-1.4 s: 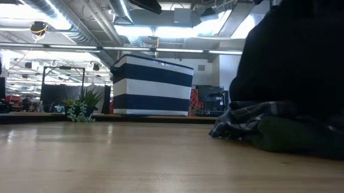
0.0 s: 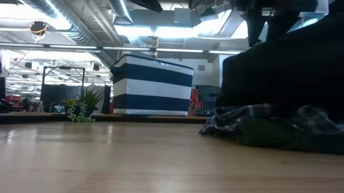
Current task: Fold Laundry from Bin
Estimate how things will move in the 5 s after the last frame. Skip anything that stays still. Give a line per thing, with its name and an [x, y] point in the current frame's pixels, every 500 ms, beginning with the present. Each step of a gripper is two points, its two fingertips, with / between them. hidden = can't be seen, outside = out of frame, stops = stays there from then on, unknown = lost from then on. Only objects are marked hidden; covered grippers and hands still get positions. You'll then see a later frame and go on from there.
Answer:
black folded garment: [288, 72] [288, 72] [289, 72] [291, 75] [295, 81] [298, 86] [308, 81] [318, 76] [321, 74] [322, 73] [324, 72]
blue plaid garment: [271, 119] [272, 119] [272, 119] [274, 119] [275, 117] [277, 116] [289, 113] [301, 110] [305, 110] [307, 110] [309, 110]
dark green garment: [289, 136] [289, 136] [290, 136] [292, 135] [295, 135] [298, 134] [295, 132] [292, 131] [293, 130] [294, 130] [296, 130]
robot's right gripper: [266, 47]/[251, 43] [262, 22]/[255, 25] [286, 24]/[285, 24] [311, 78]/[311, 78] [266, 30]/[266, 30] [290, 72]/[290, 72] [329, 32]/[329, 32] [250, 44]/[250, 44] [229, 78]/[229, 78] [285, 112]/[285, 112] [236, 35]/[236, 35]

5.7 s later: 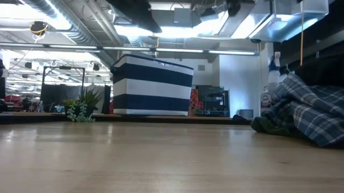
navy and white striped bin: [152, 87] [152, 87] [152, 87] [157, 86] [168, 84] [176, 82] [182, 80] [185, 80] [188, 81] [190, 82] [184, 83]
dark drawstring shorts: hidden hidden hidden hidden hidden hidden [186, 83] [188, 78] [189, 66] [191, 53] [192, 45]
robot's left gripper: [160, 31]/[162, 31] [143, 44]/[146, 45] [137, 59]/[141, 62] [142, 74]/[142, 74] [153, 70]/[153, 70] [150, 81]/[150, 81] [152, 86]/[152, 87] [153, 86]/[153, 86] [154, 85]/[154, 85] [150, 86]/[150, 86] [149, 71]/[149, 71]
robot's right gripper: outside [199, 14]/[199, 14] [199, 16]/[199, 16] [200, 19]/[200, 19] [199, 11]/[200, 12] [189, 54]/[194, 56] [178, 65]/[183, 68] [177, 65]/[183, 69] [175, 58]/[175, 59] outside outside

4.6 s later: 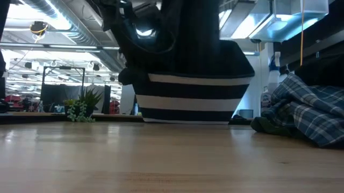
navy and white striped bin: [191, 82] [182, 84] [174, 85] [167, 83] [144, 84] [134, 86] [137, 86] [139, 86] [160, 85] [166, 84] [167, 84]
dark drawstring shorts: [191, 51] [192, 43] [193, 35] [189, 30] [218, 61] [225, 82] [206, 81] stops
robot's left gripper: [149, 86]/[149, 86] [149, 68]/[149, 68] [138, 70]/[138, 70] [134, 70]/[134, 70] [132, 70]/[132, 70] [138, 67]/[139, 69] [141, 60]/[143, 62] [140, 65]/[140, 65] [134, 66]/[133, 66] [130, 57]/[130, 57] [133, 53]/[130, 56]

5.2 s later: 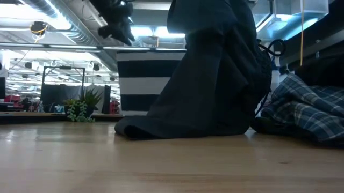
dark drawstring shorts: [206, 79] [207, 79] [188, 88] [169, 96] [169, 98] [169, 99] [168, 98] [154, 98] [137, 99] [144, 102] [147, 103]
robot's left gripper: [133, 42]/[130, 46] [140, 4]/[135, 4] [134, 7]/outside [117, 32]/[107, 24] [121, 34]/[112, 25] [137, 41]/[129, 34] [139, 43]/[131, 35] [142, 40]/[135, 32] [143, 41]/[138, 33] [139, 37]/[133, 25] [158, 66]/[155, 55]
robot's right gripper: outside outside outside [115, 22]/[114, 27] [154, 1]/[153, 13] [208, 39]/[208, 44] [227, 79]/[229, 87] [218, 61]/[215, 76] [218, 14]/[207, 34] outside/[245, 13] [210, 52]/[206, 64]

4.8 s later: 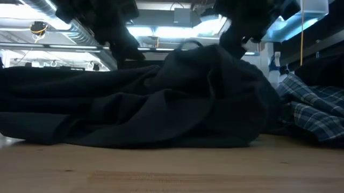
dark drawstring shorts: [148, 103] [147, 103] [147, 103] [151, 101] [151, 98] [145, 92] [140, 85] [139, 84] [140, 85] [143, 87] [145, 87]
robot's left gripper: [141, 55]/[135, 43] [158, 86]/[159, 77] [153, 90]/[154, 79] [158, 106]/[159, 95] [171, 60]/[171, 60] [151, 1]/[151, 1] outside outside outside [146, 4]/outside [152, 1]/outside
robot's right gripper: [225, 29]/[215, 47] [212, 52]/[208, 65] [213, 52]/[208, 65] [213, 51]/[207, 64] [209, 58]/[206, 68] [189, 16]/[185, 31] outside/[165, 10] [159, 3]/[157, 10] [160, 5]/[160, 5] outside outside

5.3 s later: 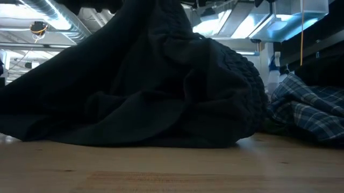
dark drawstring shorts: [145, 87] [143, 85] [133, 82] [121, 78] [100, 74] [98, 70] [102, 67] [102, 65] [113, 62] [128, 59] [142, 58]
robot's left gripper: [155, 8]/outside [161, 11]/outside outside outside outside outside outside outside outside outside outside
robot's right gripper: outside outside outside outside [174, 23]/[169, 34] [149, 27]/[145, 40] [153, 58]/[156, 66] [148, 42]/[150, 55] [164, 45]/[164, 45] outside outside

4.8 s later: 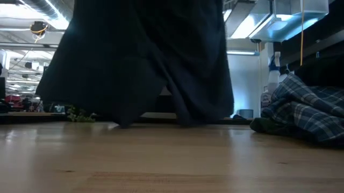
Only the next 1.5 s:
dark drawstring shorts: [140, 58] [144, 59] [149, 60] [152, 60]

